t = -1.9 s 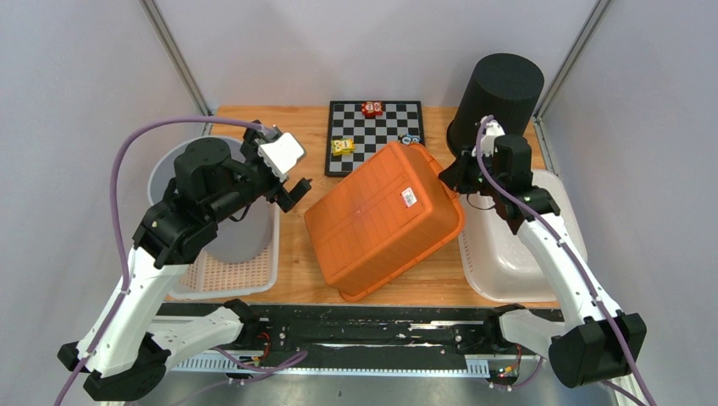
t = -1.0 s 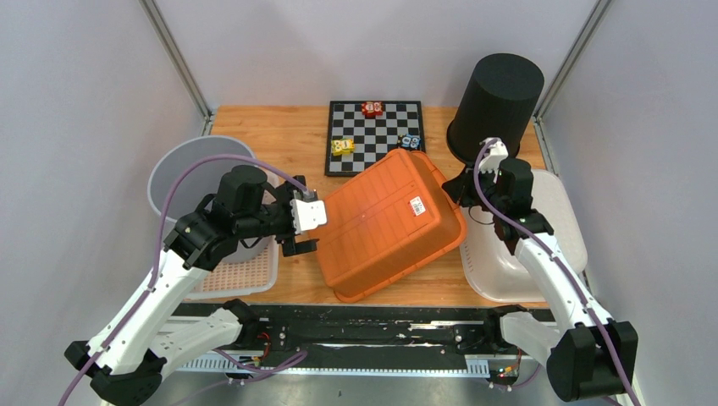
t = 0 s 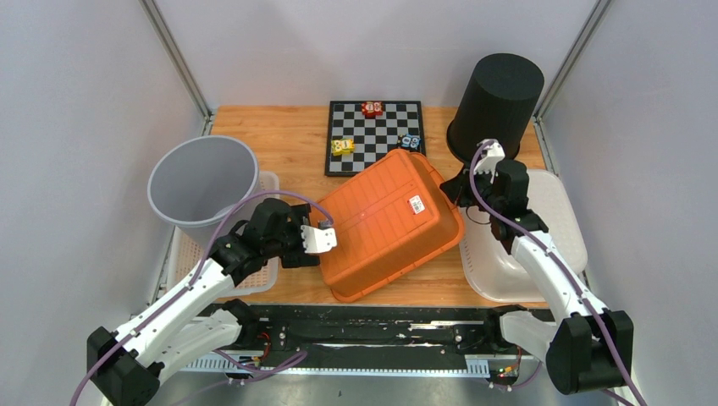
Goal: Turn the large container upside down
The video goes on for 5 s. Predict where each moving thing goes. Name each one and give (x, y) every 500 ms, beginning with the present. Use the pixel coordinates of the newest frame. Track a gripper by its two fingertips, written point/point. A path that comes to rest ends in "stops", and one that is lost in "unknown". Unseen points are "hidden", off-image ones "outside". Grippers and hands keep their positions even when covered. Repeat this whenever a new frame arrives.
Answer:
orange plastic tub: (386, 224) (381, 227) (372, 240) (368, 247) stops
large grey bucket: (210, 196) (210, 196) (210, 196) (210, 196) (210, 196) (210, 196) (210, 196) (210, 194) (211, 189) (230, 176) (244, 169)
white perforated basket: (227, 236) (227, 236) (227, 236) (227, 236) (227, 236) (227, 236) (227, 236) (224, 232) (221, 226) (234, 209) (247, 199)
robot's left gripper: (299, 215)/(306, 249) (290, 210)/(304, 241) (276, 208)/(293, 237) (286, 206)/(305, 235) (294, 187)/(310, 222) (280, 230)/(283, 270) (274, 242)/(283, 277) (269, 233)/(283, 257) (264, 235)/(271, 246) (259, 234)/(266, 243) (262, 233)/(264, 236)
robot's right gripper: (441, 184)/(444, 184) (437, 187)/(440, 187) (426, 201)/(433, 197) (407, 219)/(414, 213) (408, 221)/(420, 205) (407, 224)/(418, 205) stops

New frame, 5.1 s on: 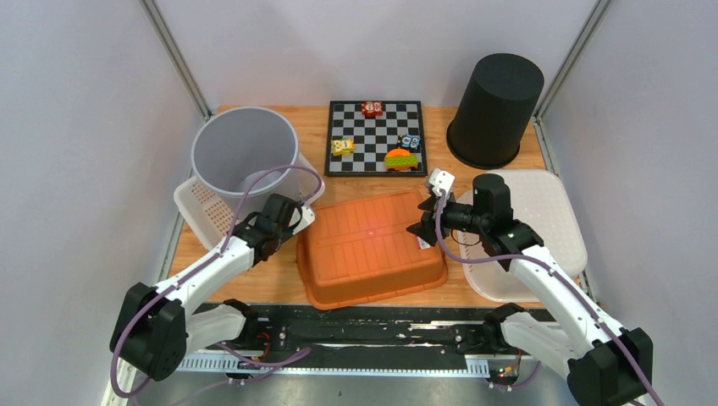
orange plastic tub: (371, 249) (371, 249) (371, 249) (371, 249) (371, 249) (363, 249) (329, 247) (280, 242) (275, 241) stops
large grey bucket: (247, 168) (241, 157) (241, 136) (237, 122) (254, 106) (255, 95) (255, 92) (255, 92) (292, 101) (323, 115) (362, 132)
white perforated basket: (249, 197) (245, 188) (245, 171) (248, 155) (264, 139) (267, 128) (267, 126) (267, 126) (298, 135) (331, 149) (371, 167)
robot's left gripper: (262, 233)/(264, 235) (257, 224)/(259, 227) (255, 212)/(257, 214) (256, 193)/(259, 196) (268, 183)/(270, 187) (271, 175)/(273, 178) (271, 172)/(272, 176) (269, 172)/(271, 175) (285, 177)/(286, 181) (336, 198)/(336, 202) (381, 202)/(381, 206)
robot's right gripper: (407, 228)/(417, 207) (407, 228)/(417, 207) (409, 229)/(420, 208) (432, 244)/(442, 213) (451, 252)/(453, 219) (439, 260)/(436, 230) (403, 267)/(399, 237) (335, 251)/(337, 223) (397, 251)/(397, 217) (466, 213)/(489, 185) (509, 182)/(547, 167)

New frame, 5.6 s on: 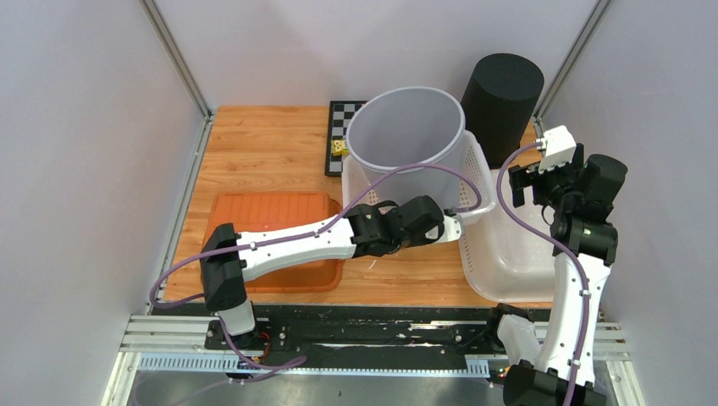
orange plastic tub: (274, 241) (274, 241) (274, 241) (273, 241) (271, 241) (271, 240) (269, 237) (265, 231) (256, 215) (251, 207) (251, 205)
large grey bucket: (406, 151) (399, 172) (404, 180) (410, 182) stops
white perforated basket: (417, 187) (404, 201) (397, 207) stops
robot's left gripper: (405, 222)/(406, 226) (385, 242)/(385, 245) (386, 245)/(386, 249) (392, 229)/(394, 266) (350, 234)/(345, 273) (299, 237)/(297, 274) (283, 236)/(285, 270) (271, 232)/(276, 261) (258, 217)/(267, 242) (256, 200)/(269, 230) (231, 203)/(249, 234)
robot's right gripper: (512, 179)/(551, 165) (508, 179)/(547, 165) (506, 179)/(544, 165) (504, 180)/(542, 166) (502, 180)/(540, 166) (500, 181)/(536, 166) (498, 181)/(535, 165) stops

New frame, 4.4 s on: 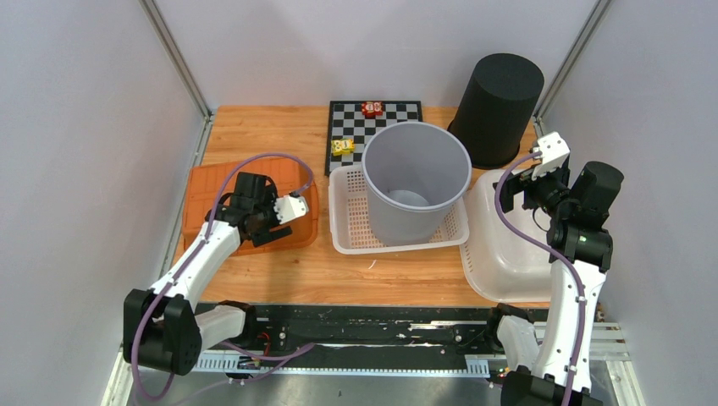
orange plastic tub: (251, 207) (251, 206) (251, 205) (252, 201) (255, 187) (258, 174) (259, 165) (262, 152) (264, 145) (264, 139) (265, 138)
robot's left gripper: (255, 205)/(266, 233) (238, 197)/(255, 228) (211, 213)/(233, 240) (214, 210)/(232, 235) (216, 191)/(232, 215) (218, 174)/(233, 197) (225, 166)/(239, 187) (228, 155)/(243, 177) (224, 140)/(241, 165) (240, 132)/(256, 157) (252, 134)/(271, 158)

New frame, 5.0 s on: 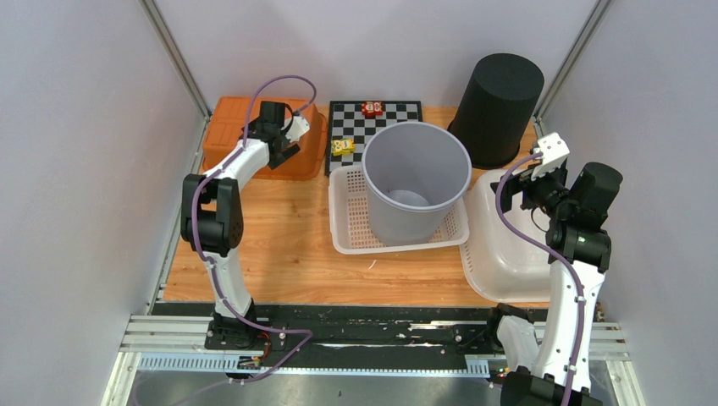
large grey bucket: (414, 183) (414, 183) (414, 183) (414, 183) (414, 183) (414, 183) (414, 183) (412, 184) (410, 185) (416, 168) (405, 136)
robot's left gripper: (251, 134)/(270, 157) (260, 134)/(278, 156) (254, 137)/(274, 160) (238, 148)/(266, 168) (255, 180)/(283, 203) (270, 195)/(293, 222) stops
robot's right gripper: (492, 183)/(528, 166) (492, 182)/(528, 166) (492, 182)/(528, 166) (488, 183)/(522, 162) (458, 204)/(478, 168) (415, 227)/(422, 191) (404, 224)/(407, 201) (401, 217)/(401, 214) (403, 217)/(403, 214) (404, 197)/(405, 195) (397, 171)/(398, 168)

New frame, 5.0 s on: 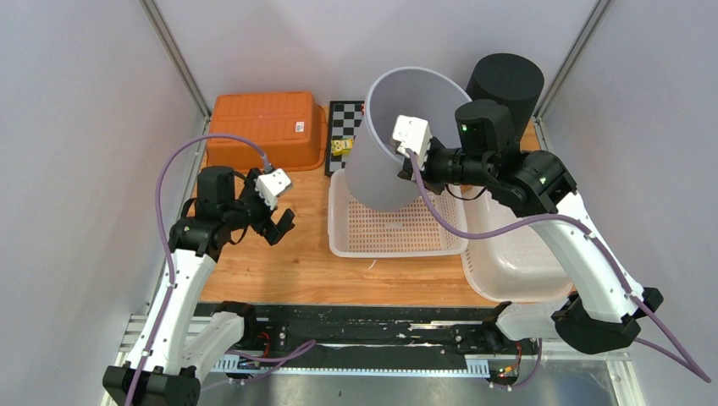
large grey bucket: (407, 137) (371, 127) (327, 137) (292, 166) (258, 216) (248, 231) (245, 235) stops
robot's left gripper: (273, 197)/(294, 224) (268, 193)/(292, 220) (224, 145)/(261, 164) (183, 162)/(222, 163) (173, 184)/(215, 183) (166, 178)/(210, 177) (180, 180)/(221, 181) (192, 182)/(231, 184) (206, 187)/(241, 193) stops
robot's right gripper: (398, 174)/(399, 171) (377, 153)/(377, 150) (338, 141)/(338, 139) (302, 160)/(303, 159) (258, 211)/(258, 210) (245, 219)/(245, 218) (270, 220)/(271, 219) (290, 225)/(295, 214) (376, 272)/(371, 244) (391, 275)/(387, 251) (385, 264)/(384, 257)

